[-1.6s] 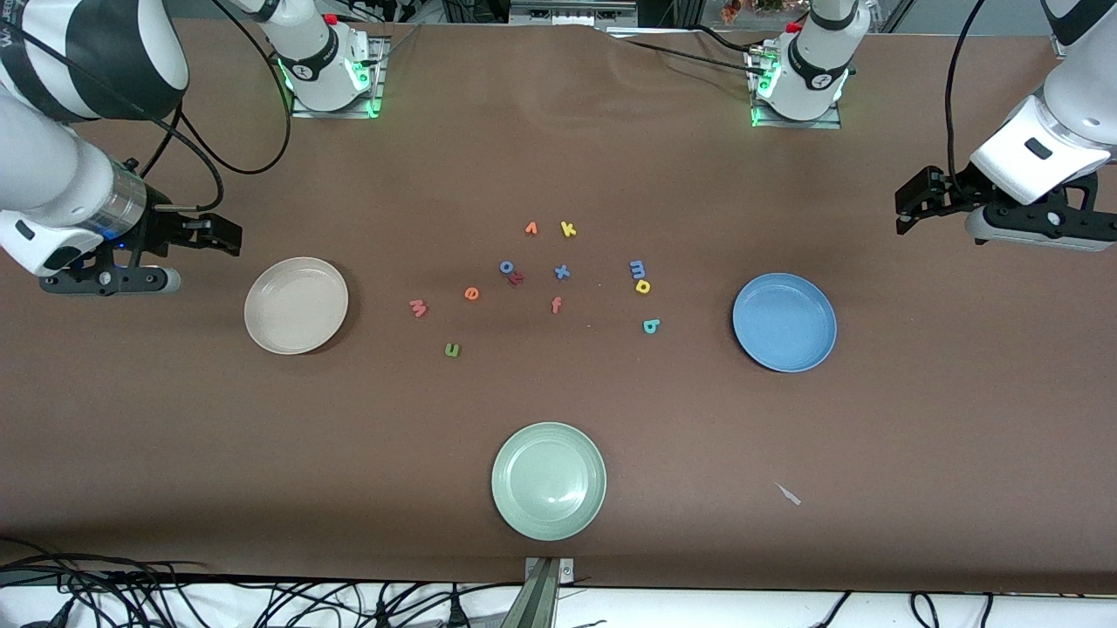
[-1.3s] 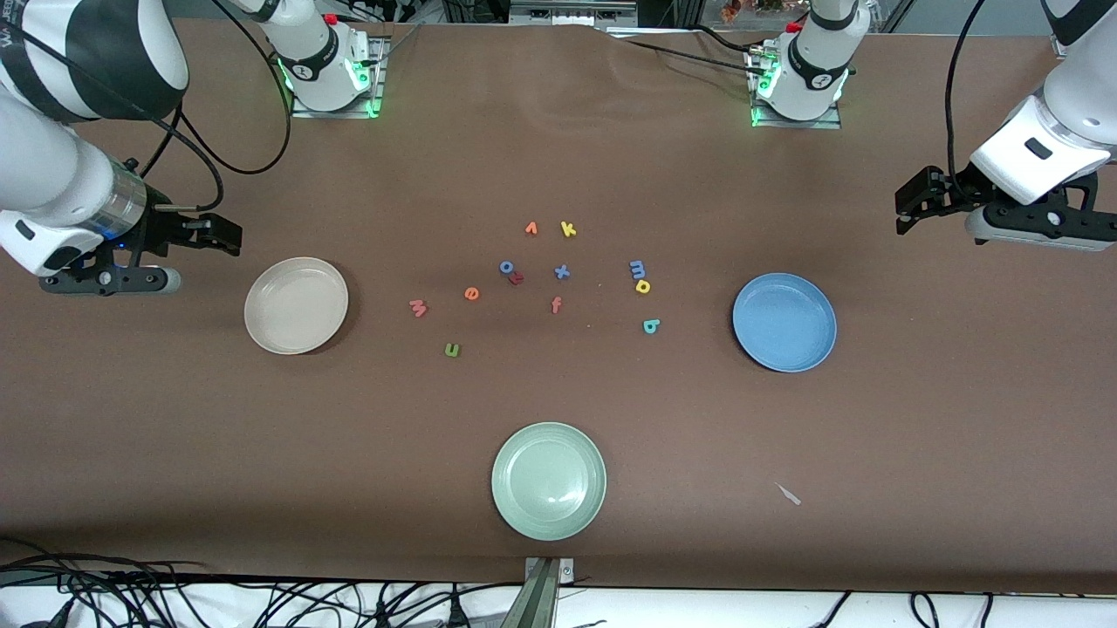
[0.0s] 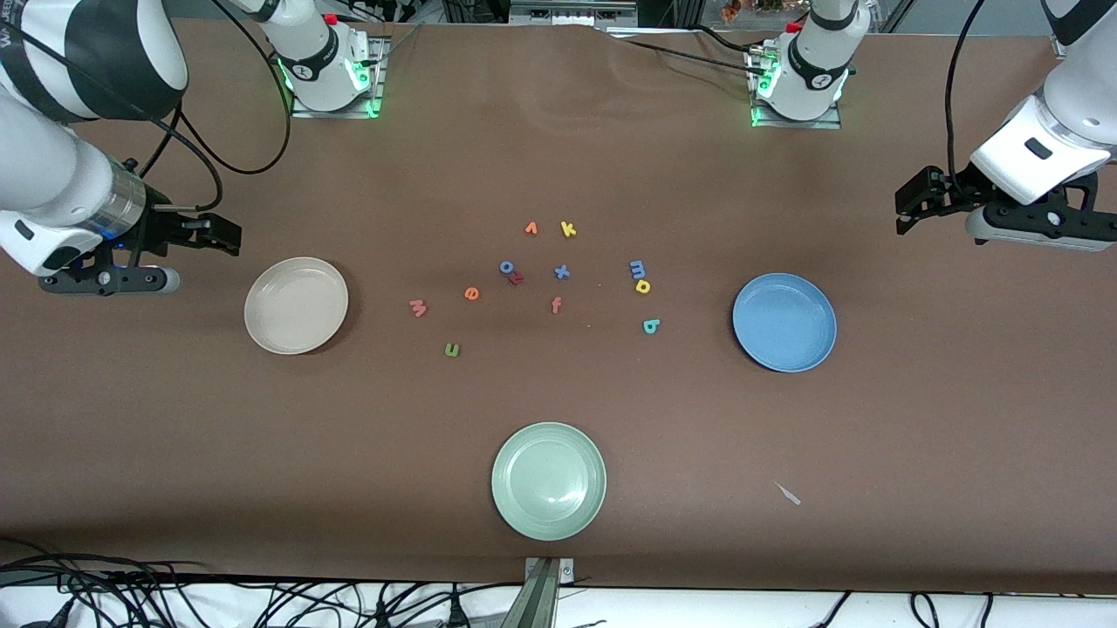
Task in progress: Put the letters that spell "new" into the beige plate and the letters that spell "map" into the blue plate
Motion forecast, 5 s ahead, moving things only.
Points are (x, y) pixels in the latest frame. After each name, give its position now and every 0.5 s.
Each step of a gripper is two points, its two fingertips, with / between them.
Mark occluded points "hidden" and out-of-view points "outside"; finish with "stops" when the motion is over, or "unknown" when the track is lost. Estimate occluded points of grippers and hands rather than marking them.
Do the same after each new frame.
robot's left gripper: (900, 228)/(972, 237) (900, 228)/(972, 237) (900, 228)/(972, 237) (900, 228)/(972, 237) (900, 228)/(972, 237) (900, 228)/(972, 237) (900, 228)/(972, 237) (893, 226)/(963, 236) (814, 249)/(875, 266) (778, 293)/(833, 310) (737, 309)/(790, 324)
robot's right gripper: (169, 251)/(234, 250) (175, 251)/(240, 250) (251, 271)/(312, 263) (330, 305)/(384, 292) (369, 311)/(417, 296) (391, 322)/(431, 299) (398, 320)/(433, 297) (401, 312)/(429, 293) (410, 308)/(420, 301) (403, 306)/(413, 300) (321, 305)/(333, 301)

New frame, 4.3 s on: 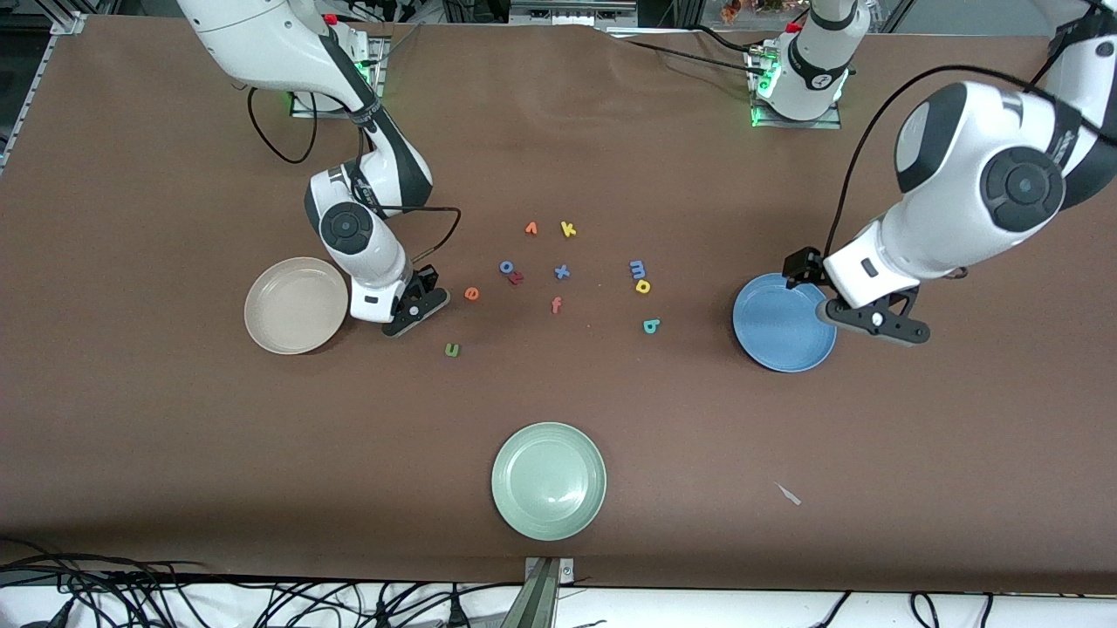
robot's left gripper: (790, 283)/(846, 299) (755, 306)/(808, 323) (693, 313)/(744, 325) (638, 316)/(686, 321) (633, 301)/(678, 303) (630, 297)/(674, 297) (631, 297)/(675, 295) (629, 295)/(673, 292) (620, 285)/(660, 283) (622, 285)/(649, 283) (629, 286)/(644, 286)
robot's right gripper: (410, 309)/(421, 302) (348, 305)/(360, 300) (302, 308)/(318, 304) (303, 316)/(350, 311) (367, 320)/(413, 327) (417, 339)/(460, 350) (430, 346)/(467, 357) (442, 345)/(469, 352) (445, 347)/(463, 352) (449, 348)/(460, 351) (396, 336)/(409, 337)

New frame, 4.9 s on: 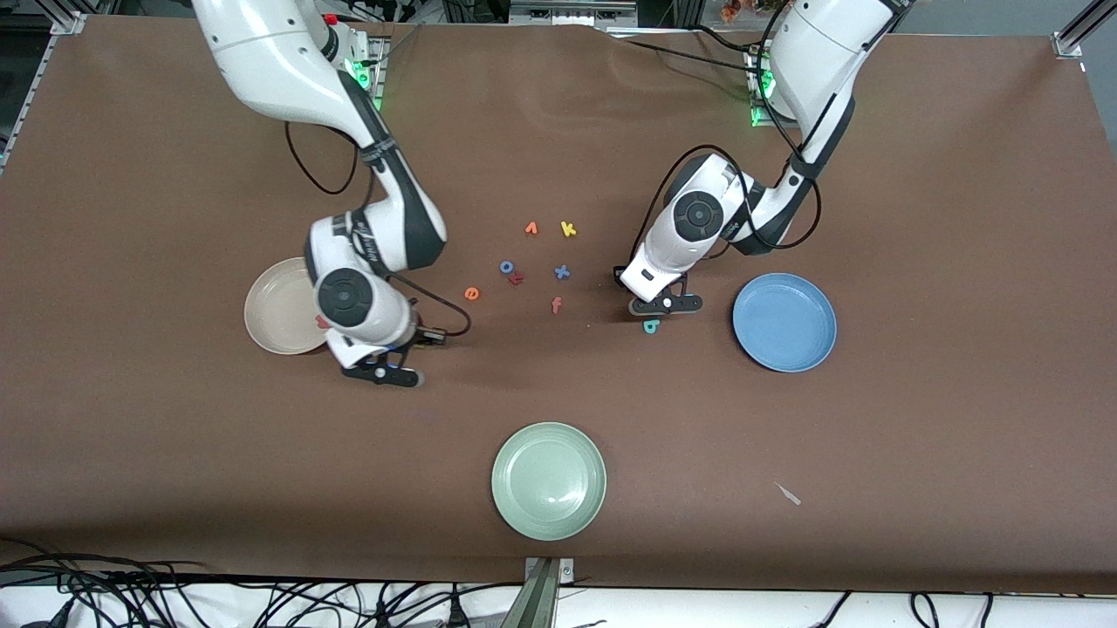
robot's left gripper: (628, 286)/(645, 286) (640, 290)/(655, 289) (723, 325)/(740, 326) (760, 331)/(786, 336) (705, 316)/(752, 322) (614, 282)/(658, 281) (609, 268)/(646, 267) (622, 269)/(640, 269) (661, 273)/(674, 273) (754, 308)/(768, 309) (766, 318)/(801, 325)
robot's right gripper: (413, 338)/(426, 340) (348, 320)/(361, 318) (308, 318)/(324, 314) (340, 305)/(386, 306) (418, 287)/(460, 298) (452, 288)/(492, 300) (457, 293)/(488, 303) (469, 298)/(482, 302) (452, 300)/(464, 304) (355, 314)/(369, 316) (293, 321)/(317, 323)

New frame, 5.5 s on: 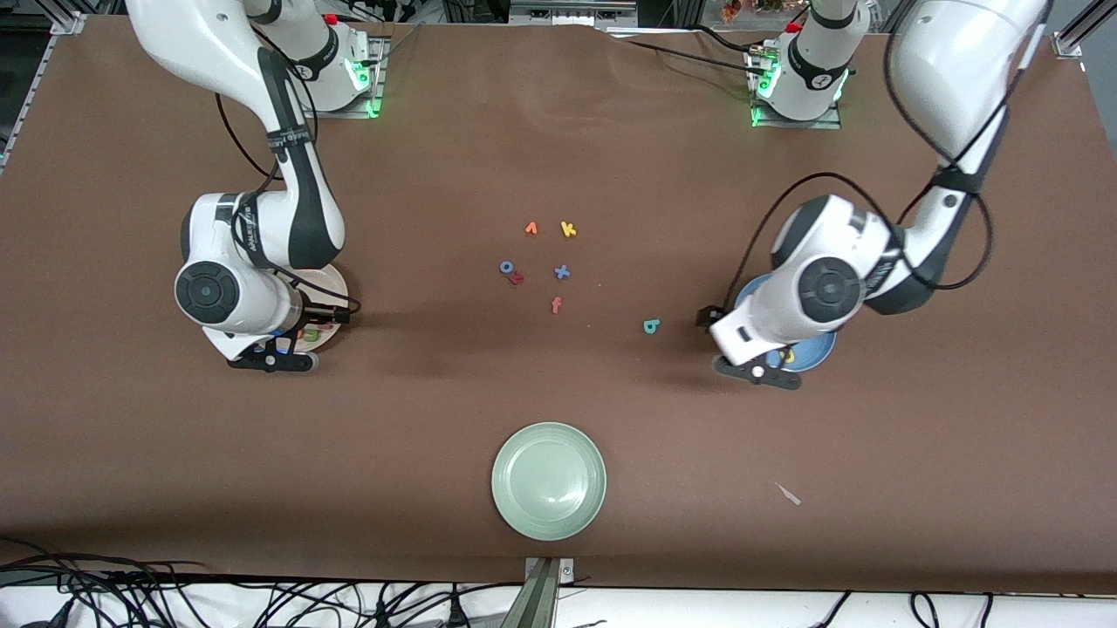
robot's left gripper: (705, 328)/(754, 339) (649, 348)/(697, 351) (633, 337)/(680, 342) (630, 330)/(675, 338) (631, 318)/(670, 326) (642, 321)/(658, 325) (677, 335)/(691, 339) (772, 336)/(791, 344) (779, 323)/(828, 344) (826, 310)/(887, 327) (924, 269)/(996, 277)
robot's right gripper: (289, 314)/(338, 317) (301, 294)/(354, 295) (309, 280)/(366, 278) (239, 272)/(299, 262) (163, 237)/(226, 230) (164, 227)/(227, 221) (147, 221)/(212, 218) (154, 228)/(219, 224) stops

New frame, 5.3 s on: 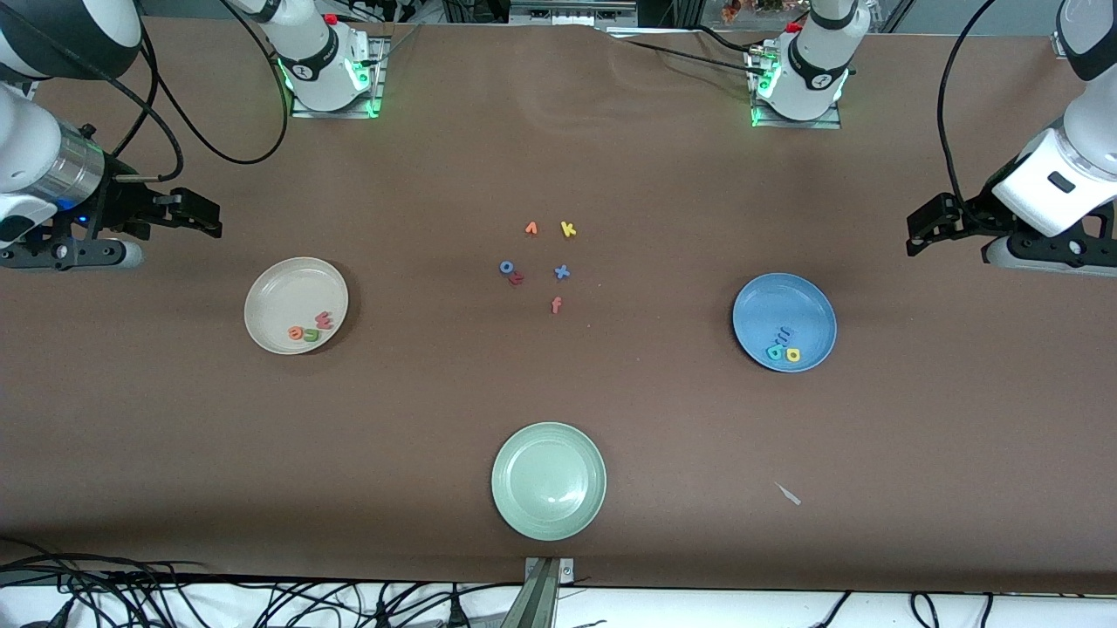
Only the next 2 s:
robot's left gripper: (911, 250)/(979, 256) (916, 227)/(986, 233) (911, 230)/(980, 234) stops

